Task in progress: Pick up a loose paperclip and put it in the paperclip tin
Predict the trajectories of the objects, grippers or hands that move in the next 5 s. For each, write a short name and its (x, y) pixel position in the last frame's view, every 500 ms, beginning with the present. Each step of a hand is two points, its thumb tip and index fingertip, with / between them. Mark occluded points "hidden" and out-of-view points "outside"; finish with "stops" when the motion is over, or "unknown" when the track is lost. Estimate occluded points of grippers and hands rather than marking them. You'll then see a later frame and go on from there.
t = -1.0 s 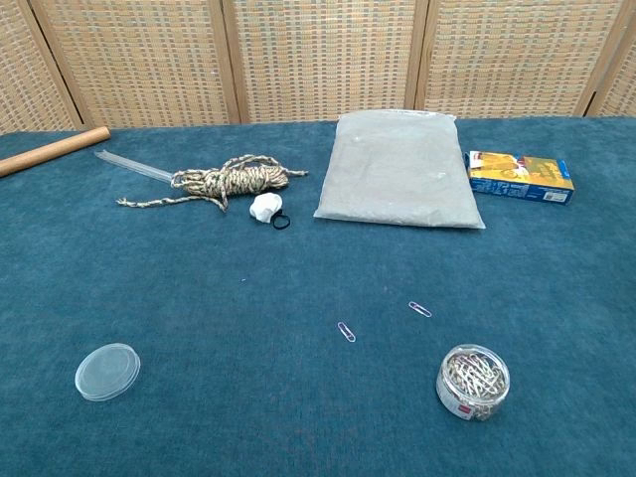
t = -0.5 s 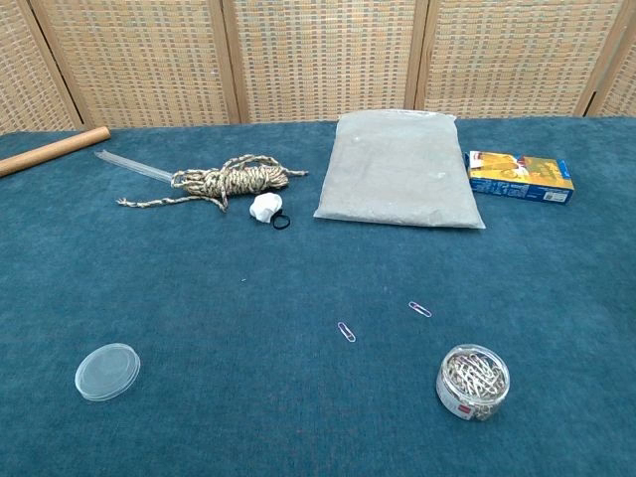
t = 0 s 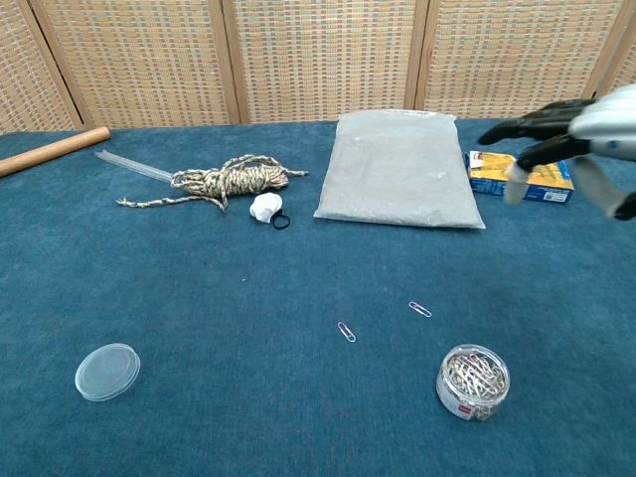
purple paperclip: (420, 309) (420, 309) (420, 309) (420, 309) (441, 293) (444, 288) stops
five-fingered robot hand: (580, 164)/(512, 200) (455, 248)/(419, 284) (413, 278)/(390, 308) (431, 290)/(413, 320) (461, 267)/(450, 296) (453, 251)/(435, 266) (440, 271)/(415, 258) (439, 285)/(415, 271) (441, 291)/(420, 277) (444, 293)/(421, 280) (442, 295)/(438, 287)

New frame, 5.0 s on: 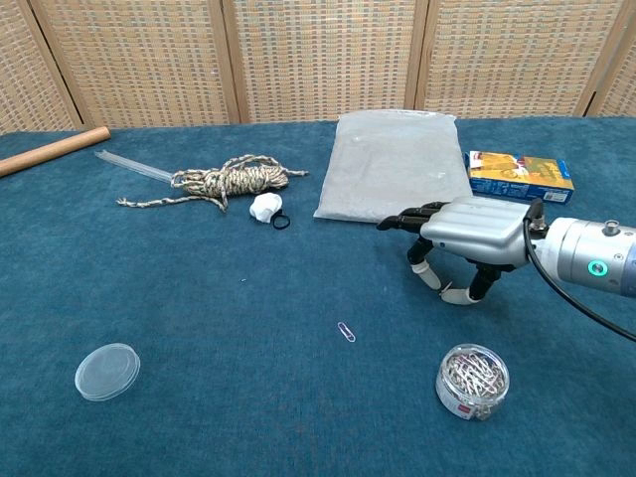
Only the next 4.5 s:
purple paperclip: (445, 288) (446, 288) (440, 282) (426, 274) (435, 326) (459, 356) (477, 375) (485, 369) (482, 380) (482, 380)
five-fingered robot hand: (442, 295)/(438, 287) (442, 294)/(444, 285) (435, 288)/(441, 281) (421, 280)/(428, 273) (430, 332)/(437, 324) (454, 362)/(461, 354) (472, 382)/(479, 373) (481, 373)/(487, 366) (482, 368)/(399, 341) (490, 297)/(408, 258)

